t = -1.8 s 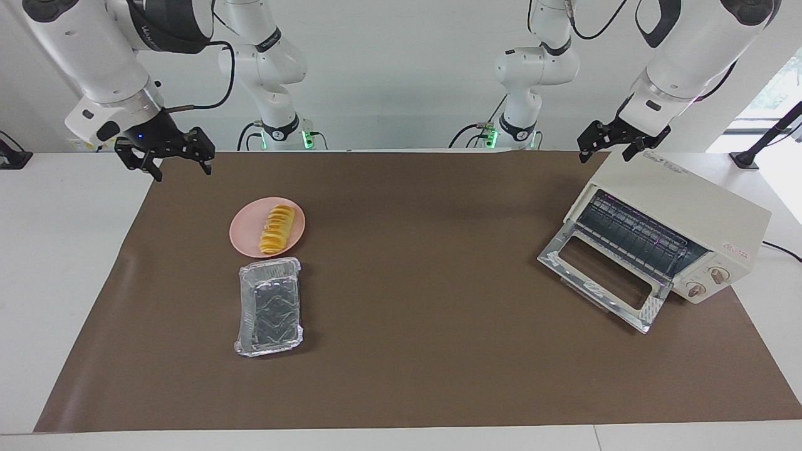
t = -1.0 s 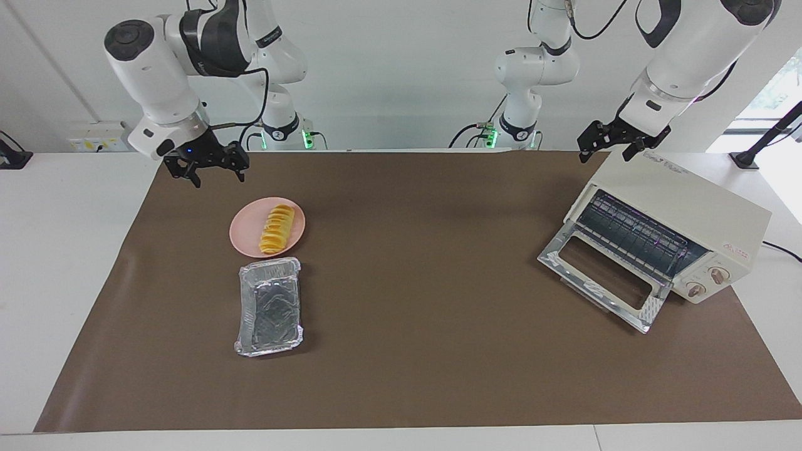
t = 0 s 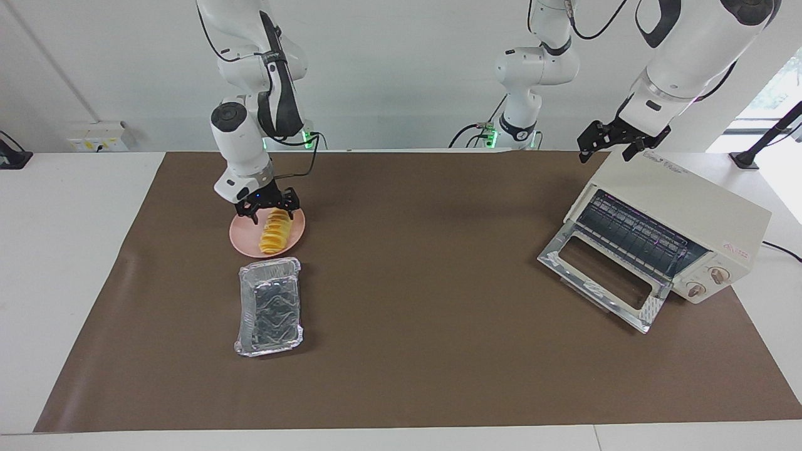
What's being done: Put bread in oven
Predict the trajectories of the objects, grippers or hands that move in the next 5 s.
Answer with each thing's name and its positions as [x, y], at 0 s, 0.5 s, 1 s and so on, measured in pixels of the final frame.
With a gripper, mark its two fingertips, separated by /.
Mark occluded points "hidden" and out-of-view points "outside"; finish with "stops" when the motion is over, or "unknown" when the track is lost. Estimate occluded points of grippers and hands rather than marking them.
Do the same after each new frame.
yellow ridged bread loaf: [277, 229] [276, 230] [275, 231] [275, 230] [263, 231] [259, 263] [263, 297] [275, 315] stops
robot's right gripper: [258, 223]/[290, 218] [260, 225]/[292, 221] [272, 227]/[284, 226] [276, 227]/[281, 226] [262, 220]/[268, 220] [253, 249]/[258, 248] [262, 289]/[267, 288] [270, 307]/[275, 305] [268, 308]/[282, 303] [241, 305]/[279, 293] [222, 315]/[262, 304]

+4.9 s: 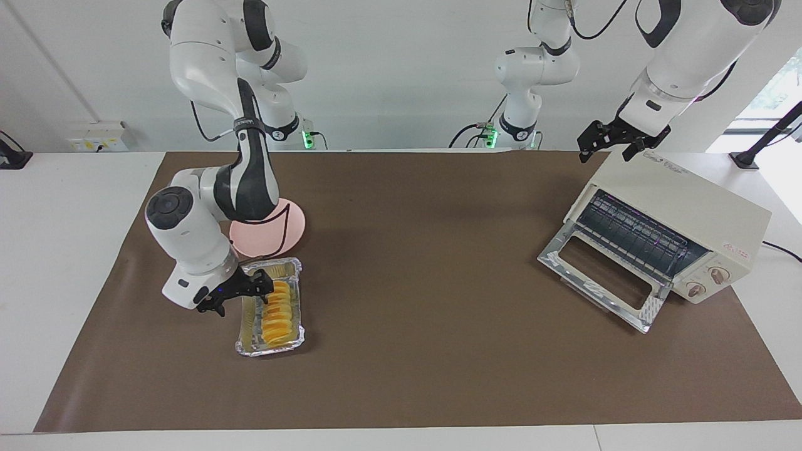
yellow ridged bread loaf: [278, 313] [278, 313] [273, 312] [271, 312] [294, 303] [365, 282] [415, 272] [428, 278] stops
aluminium foil tray: [271, 307] [271, 307] [266, 307] [267, 307] [290, 296] [366, 274] [418, 265] [429, 272] stops
robot's right gripper: [223, 313]/[263, 301] [216, 322]/[252, 311] [234, 321]/[245, 317] [239, 319]/[240, 319] [255, 308]/[256, 308] [342, 279]/[343, 279] [392, 271]/[393, 271] [402, 278]/[402, 278] [399, 275]/[405, 275] [377, 266]/[411, 270] [269, 259]/[307, 262]

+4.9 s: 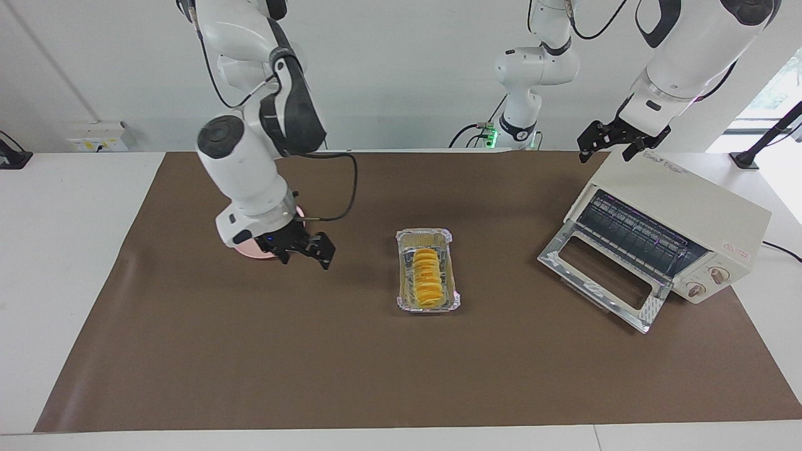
yellow ridged bread loaf: [427, 277] [427, 277] [427, 277] [427, 277] [427, 277] [427, 277] [427, 277] [426, 277] [423, 275] [458, 269] [552, 263]
aluminium foil tray: [427, 271] [427, 271] [427, 271] [427, 271] [427, 271] [427, 271] [427, 271] [426, 270] [423, 269] [460, 264] [552, 256]
robot's left gripper: [586, 159]/[627, 157] [586, 159]/[627, 157] [585, 159]/[626, 157] [565, 166]/[606, 163] [466, 200]/[509, 200] [385, 247]/[422, 249] [381, 265]/[416, 268] [383, 271]/[411, 272] [398, 275]/[399, 275] [432, 266]/[432, 266] [526, 266]/[527, 266]
robot's right gripper: [287, 261]/[324, 266] [204, 235]/[245, 232] [168, 191]/[214, 187] [173, 169]/[218, 166] [166, 175]/[212, 172] stops

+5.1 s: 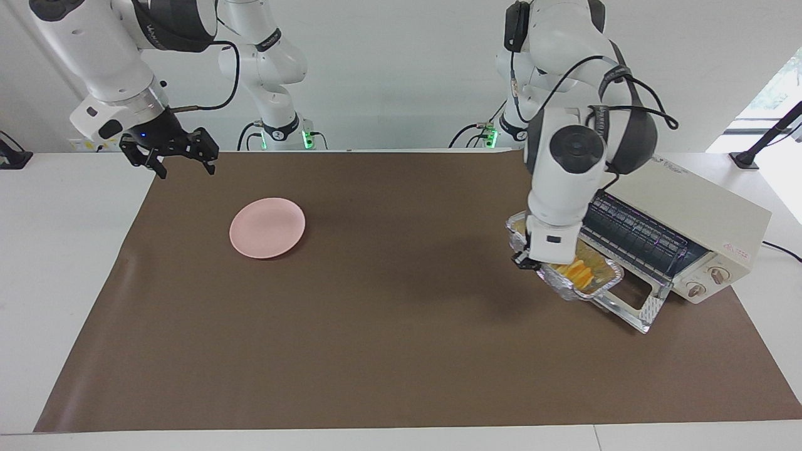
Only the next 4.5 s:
yellow ridged bread loaf: [564, 262] [620, 254] [629, 244] [631, 241] stops
aluminium foil tray: [564, 256] [625, 250] [633, 241] stops
robot's left gripper: [540, 269]/[540, 268] [603, 268]/[603, 268] [612, 255]/[612, 255] [614, 254]/[614, 254] [621, 249]/[622, 249] [622, 254]/[633, 243] [633, 259]/[663, 236] [628, 206]/[668, 196] [598, 185]/[638, 182] [579, 166]/[621, 165]

